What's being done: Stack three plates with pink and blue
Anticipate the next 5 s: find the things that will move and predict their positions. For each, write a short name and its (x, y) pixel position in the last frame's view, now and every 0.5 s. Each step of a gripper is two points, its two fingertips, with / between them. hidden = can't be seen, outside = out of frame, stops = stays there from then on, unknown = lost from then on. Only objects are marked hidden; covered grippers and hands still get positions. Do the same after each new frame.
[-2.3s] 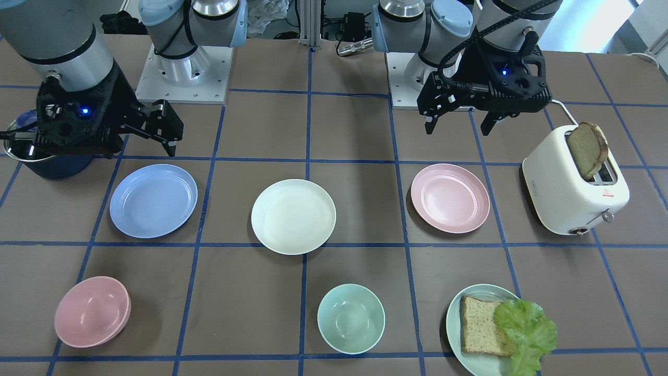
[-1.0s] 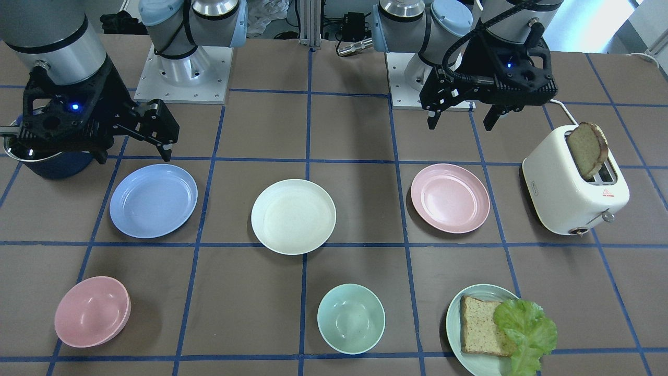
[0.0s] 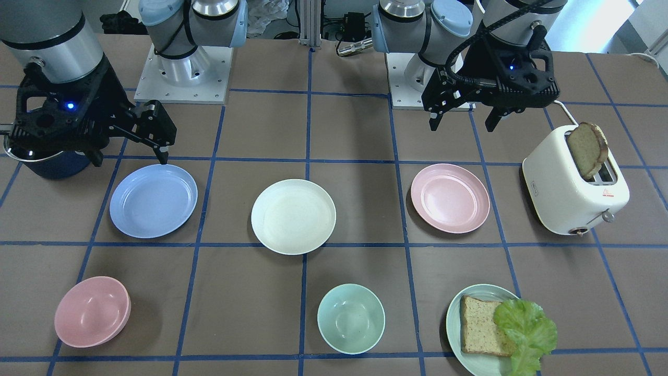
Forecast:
robot's left gripper: (486, 128)/(435, 128) (487, 128)/(436, 128) (487, 129)/(436, 128) (486, 128)/(435, 128) (484, 127)/(433, 126) (484, 127)/(434, 127) (472, 142)/(426, 142) (445, 170)/(407, 171) (435, 187)/(400, 188) (424, 189)/(400, 189) (412, 192)/(411, 192)
robot's right gripper: (159, 159)/(99, 161) (158, 159)/(96, 160) (160, 162)/(101, 163) (125, 164)/(66, 168) (85, 168)/(30, 173) (87, 171)/(40, 176) (95, 184)/(51, 190) (110, 191)/(72, 196) (112, 196)/(85, 200) (116, 198)/(95, 201) (120, 199)/(104, 201)

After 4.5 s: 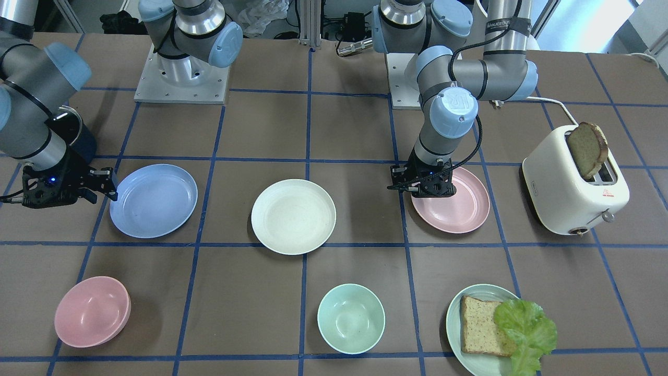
pink plate: (450, 198) (449, 199) (448, 200) (411, 196) (366, 191) (339, 197) (314, 204) (292, 211) stops
blue plate: (153, 201) (153, 201) (153, 201) (154, 201) (154, 201) (150, 203) (144, 206) (140, 209) (141, 211) (142, 213) (153, 216)
robot's left gripper: (424, 189)/(401, 190) (412, 192)/(411, 192) (413, 196)/(411, 196) (386, 194)/(384, 194) (325, 185)/(323, 185) (272, 190)/(270, 190) (254, 196)/(253, 196) (256, 201)/(248, 202) (285, 205)/(246, 207) (366, 197)/(320, 203) (429, 150)/(380, 152)
robot's right gripper: (116, 198)/(95, 201) (120, 199)/(104, 201) (120, 200)/(106, 202) (121, 202)/(109, 204) (119, 204)/(113, 205) (112, 207)/(110, 207) (103, 210)/(101, 210) (97, 210)/(95, 210) (93, 211)/(91, 211) (98, 210)/(96, 210) (107, 212)/(105, 212)

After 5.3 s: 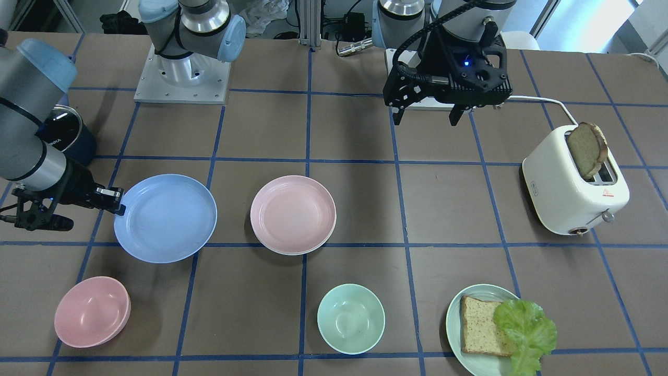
blue plate: (165, 218) (199, 216) (243, 212) (271, 211) (284, 212) (291, 212) stops
robot's left gripper: (450, 122)/(398, 122) (460, 128)/(410, 127) (466, 128)/(416, 126) stops
robot's right gripper: (125, 212)/(123, 211) (161, 208)/(159, 208) (208, 201)/(206, 201) (234, 197)/(232, 197) (244, 200)/(243, 200) (258, 201)/(256, 201) (259, 200)/(257, 200) (257, 200)/(255, 200) (255, 200)/(253, 199) (254, 200)/(252, 200) (262, 202)/(243, 200)

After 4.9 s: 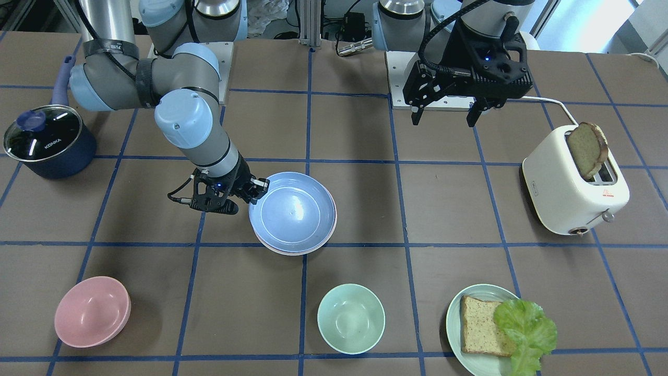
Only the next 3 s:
robot's right gripper: (260, 202)/(245, 200) (264, 207)/(233, 204) (244, 210)/(209, 208) (194, 198)/(153, 200) (151, 169)/(103, 170) (163, 134)/(113, 136) (182, 119)/(130, 119)

